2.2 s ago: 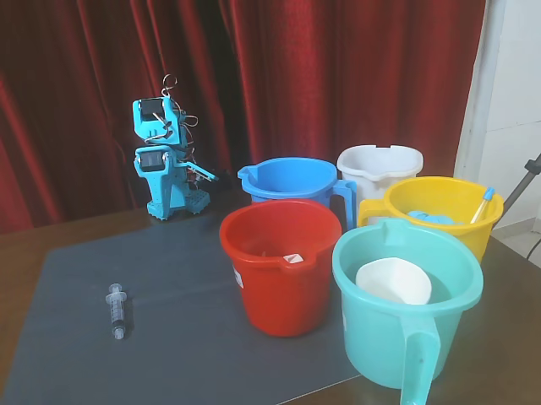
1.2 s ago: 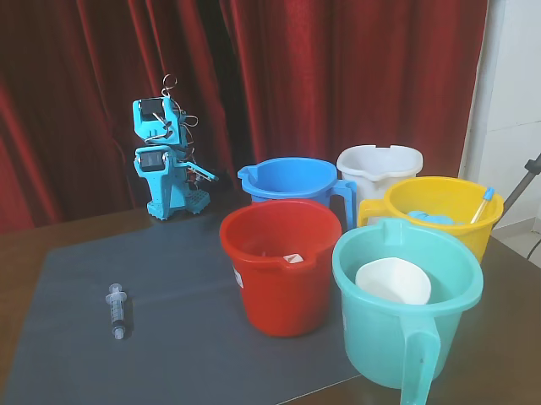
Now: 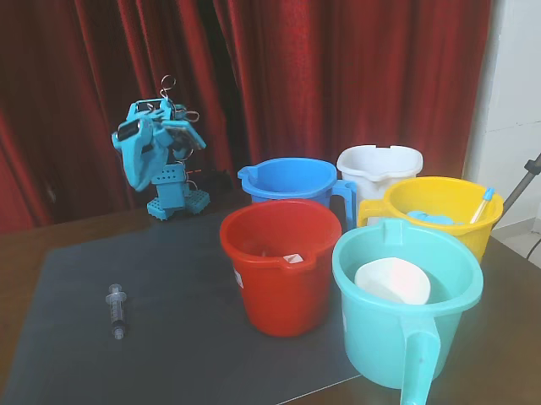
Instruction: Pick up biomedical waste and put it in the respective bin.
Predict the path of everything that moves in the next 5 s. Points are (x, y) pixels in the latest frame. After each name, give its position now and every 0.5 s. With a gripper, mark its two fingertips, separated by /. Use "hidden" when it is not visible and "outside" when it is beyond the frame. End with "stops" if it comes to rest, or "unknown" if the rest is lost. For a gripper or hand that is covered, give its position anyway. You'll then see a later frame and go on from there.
gripper: (141, 191)/(141, 191) (131, 202)/(131, 202) (123, 264)/(123, 264) (93, 254)/(76, 256) (109, 286)/(61, 296) (134, 288)/(87, 299) (137, 314)/(91, 328) (112, 317)/(65, 330) (119, 308)/(74, 324) (129, 305)/(88, 322) (135, 312)/(95, 328)

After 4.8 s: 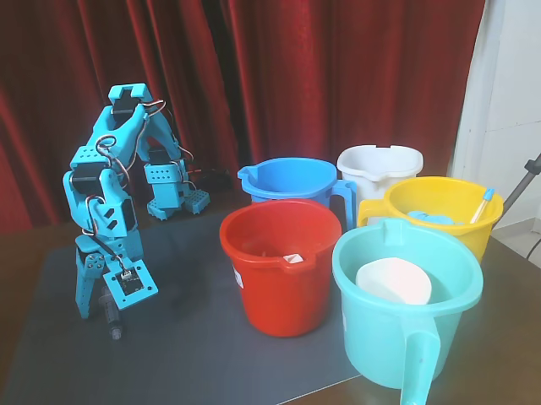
clear plastic syringe: (111, 312) (115, 310) (121, 308) (140, 288) (162, 264) (185, 240) (247, 189) (274, 169) (274, 172) (273, 175) hidden
gripper: (133, 310)/(93, 328) (141, 312)/(114, 324) (139, 314)/(132, 317) (135, 313)/(127, 316) (155, 271)/(148, 274) (195, 244)/(187, 246) (256, 201)/(249, 203) (294, 175)/(287, 178) (286, 179)/(279, 182) (272, 184)/(265, 187) (278, 183)/(258, 191)

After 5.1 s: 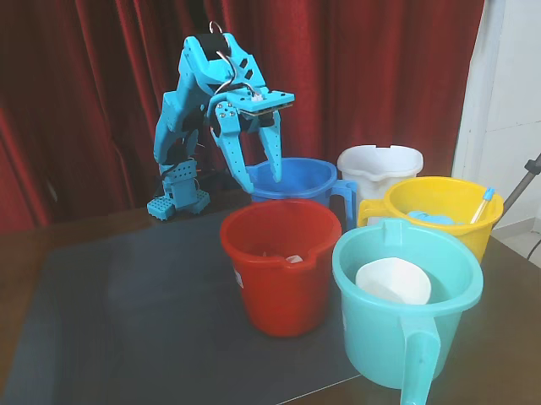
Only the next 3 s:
gripper: (277, 183)/(257, 191) (267, 152)/(258, 155) (155, 77)/(155, 77) (140, 126)/(140, 126) (177, 182)/(177, 182) (190, 215)/(190, 215) (189, 214)/(189, 214)

